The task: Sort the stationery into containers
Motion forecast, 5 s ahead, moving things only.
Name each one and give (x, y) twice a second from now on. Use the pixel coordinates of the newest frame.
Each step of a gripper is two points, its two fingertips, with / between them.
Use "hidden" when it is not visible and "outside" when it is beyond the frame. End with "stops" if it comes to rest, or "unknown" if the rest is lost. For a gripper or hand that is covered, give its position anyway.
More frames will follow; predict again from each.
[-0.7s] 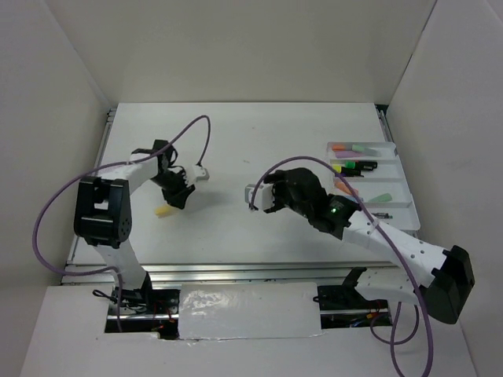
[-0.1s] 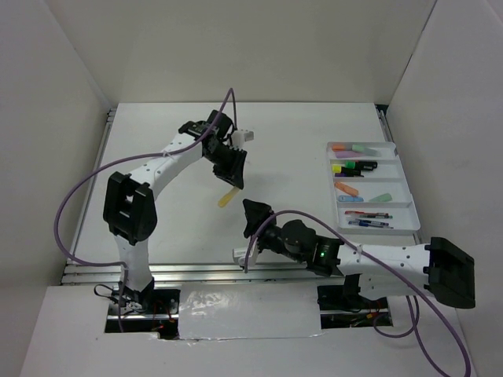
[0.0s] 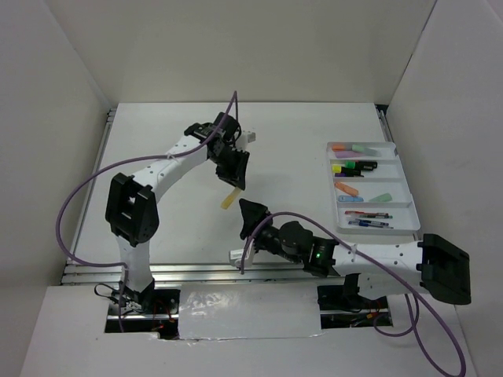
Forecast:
yellow highlighter: (231, 198) (237, 196) (243, 196) (247, 195) (250, 194) hidden hidden (332, 147) hidden hidden (344, 145)
robot's left gripper: (239, 187)/(244, 188) (243, 183)/(249, 184) (249, 185)/(254, 186) (252, 185)/(258, 186) (254, 183)/(259, 184) (227, 169)/(251, 171) (204, 156)/(226, 155) (211, 157)/(231, 157) (212, 158)/(232, 159) (211, 159)/(231, 159) (176, 152)/(199, 154)
robot's right gripper: (241, 210)/(239, 201) (239, 214)/(236, 206) (241, 213)/(237, 205) (241, 211)/(238, 206) (240, 206)/(239, 203) (249, 196)/(248, 193) (313, 124)/(314, 120) (322, 152)/(322, 148) (333, 155)/(333, 151) (343, 156)/(343, 144) (326, 136)/(337, 114)

